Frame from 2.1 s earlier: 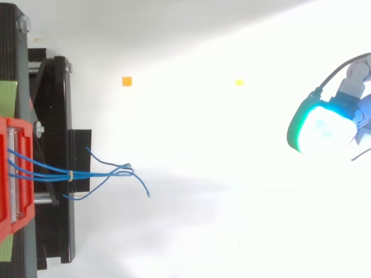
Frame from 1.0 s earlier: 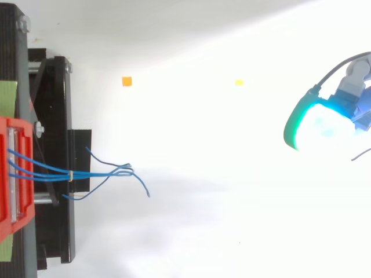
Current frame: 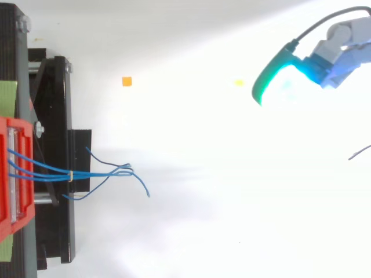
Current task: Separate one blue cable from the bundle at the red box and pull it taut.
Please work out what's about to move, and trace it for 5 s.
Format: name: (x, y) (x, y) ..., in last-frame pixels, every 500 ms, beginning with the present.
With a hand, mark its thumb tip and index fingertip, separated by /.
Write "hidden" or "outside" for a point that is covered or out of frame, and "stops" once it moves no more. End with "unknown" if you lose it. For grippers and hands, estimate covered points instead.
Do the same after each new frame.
blue cable: (81, 173) (81, 173) (81, 173) (81, 173) (81, 173) (81, 173) (81, 173) (81, 173) (81, 173) (81, 184) (81, 184)
blue cable: (85, 169) (85, 169) (85, 169) (85, 169) (85, 169) (85, 169) (85, 169) (85, 169) (86, 169) (85, 181) (84, 179)
blue cable: (80, 180) (80, 180) (80, 180) (80, 180) (80, 180) (80, 180) (80, 179) (81, 179) (81, 179) (79, 190) (79, 188)
robot hand with glowing fingertips: (370, 185)/(271, 111) (254, 173)/(176, 112) (215, 164)/(149, 98) (163, 193)/(106, 131) (117, 216)/(68, 166) (109, 222)/(64, 183) (110, 223)/(69, 193) (106, 215)/(70, 194) (104, 199)/(71, 181) (105, 213)/(72, 196) (92, 206)/(60, 194)

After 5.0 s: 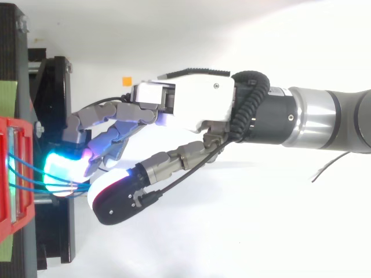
blue cable: (81, 184) (81, 184) (82, 188) (83, 192) (85, 192) (86, 189) (88, 184) (90, 184) (92, 178) (92, 174) (92, 173)
blue cable: (84, 179) (85, 180) (85, 183) (86, 187) (87, 187) (89, 185) (92, 183) (93, 181) (94, 175) (94, 172) (94, 172)
blue cable: (79, 188) (80, 189) (81, 194) (81, 199) (83, 201) (84, 201) (87, 203) (88, 199) (89, 194) stops
robot hand with glowing fingertips: (92, 206)/(60, 194) (89, 210)/(63, 200) (89, 218)/(66, 209) (89, 225)/(69, 217) (86, 223)/(75, 220) (91, 225)/(83, 219) (104, 237)/(94, 220) (99, 232)/(95, 219) (101, 233)/(99, 214) (92, 214)/(97, 208) (88, 214)/(98, 207)

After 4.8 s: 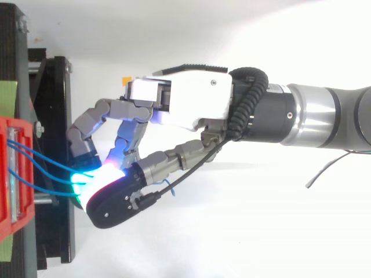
blue cable: (92, 173) (92, 173) (92, 172) (91, 173) (90, 174) (90, 174) (87, 178) (84, 182) (83, 184) (82, 183) (87, 183)
blue cable: (94, 172) (94, 171) (94, 174) (93, 175) (92, 177) (91, 179) (90, 182) (88, 185) (86, 184) (84, 183) (81, 179)
blue cable: (89, 191) (88, 196) (88, 195) (88, 194) (87, 194) (87, 194) (85, 197) (84, 200) (81, 201) (78, 202) (74, 201)
robot hand with glowing fingertips: (84, 208)/(97, 207) (94, 224)/(98, 207) (99, 229)/(98, 206) (96, 224)/(97, 206) (93, 219)/(95, 206) (90, 214)/(94, 207) (101, 227)/(91, 207) (108, 235)/(86, 207) (96, 227)/(80, 206) (87, 218)/(82, 208) (97, 219)/(97, 213)

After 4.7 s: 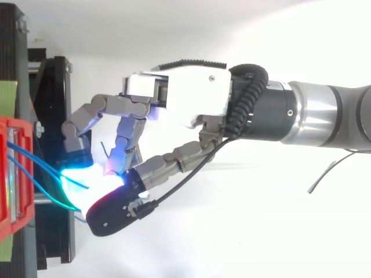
blue cable: (82, 182) (90, 183) (99, 185) (103, 182) (105, 178) (105, 167) (103, 153) (99, 143) (97, 139) (98, 139) (113, 147)
blue cable: (83, 182) (80, 177) (77, 171) (77, 169) (80, 169) (83, 172) stops
blue cable: (77, 203) (72, 200) (67, 197) (67, 200) (68, 204) stops
robot hand with glowing fingertips: (84, 215)/(83, 209) (106, 222)/(106, 216) (128, 229)/(129, 223) (134, 225)/(136, 220) (136, 217)/(137, 214) (131, 198)/(129, 199) (122, 174)/(116, 178) (122, 158)/(113, 163) (118, 150)/(110, 159) (121, 148)/(113, 159) (150, 160)/(144, 171)

